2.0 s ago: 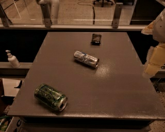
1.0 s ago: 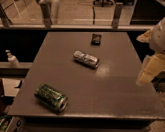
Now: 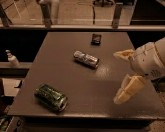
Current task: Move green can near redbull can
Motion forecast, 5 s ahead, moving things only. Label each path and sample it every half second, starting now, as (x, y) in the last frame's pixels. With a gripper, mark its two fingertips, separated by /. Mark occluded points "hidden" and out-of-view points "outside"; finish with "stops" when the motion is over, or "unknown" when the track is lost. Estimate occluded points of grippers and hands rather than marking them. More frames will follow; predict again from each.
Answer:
green can: (51, 97) (51, 97) (51, 97) (51, 97) (51, 97) (51, 97) (51, 97) (51, 97) (51, 97) (50, 96) (48, 92)
robot gripper: (115, 102)/(114, 54) (107, 103)/(107, 55) (98, 103)/(101, 55) (87, 105)/(91, 56) (71, 107)/(75, 57) (64, 109)/(68, 59) (63, 109)/(67, 59) (58, 115)/(63, 65) (52, 119)/(60, 69) (47, 115)/(56, 74) (45, 104)/(51, 82)

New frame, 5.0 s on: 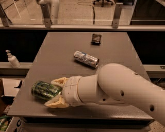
green can: (48, 92) (49, 87) (55, 77) (69, 65) (75, 64) (79, 64) (89, 62) (97, 63) (103, 64) (104, 65) (105, 65)
silver redbull can: (86, 59) (86, 59) (86, 59) (86, 59) (86, 59) (86, 59) (86, 59) (87, 59) (88, 57) stops
robot gripper: (45, 104)/(51, 82) (47, 98)/(53, 78) (52, 87)/(59, 68) (67, 75)/(73, 58) (72, 74)/(79, 56) (76, 74)/(82, 57) (86, 72)/(92, 56) (94, 71)/(101, 56) (100, 72)/(106, 57) (101, 73)/(108, 59) (102, 74)/(109, 60)

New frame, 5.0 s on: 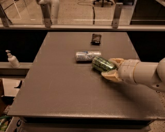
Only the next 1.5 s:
robot gripper: (102, 74)/(109, 60) (101, 74)/(108, 60) (101, 78)/(111, 57) (100, 84)/(116, 54)

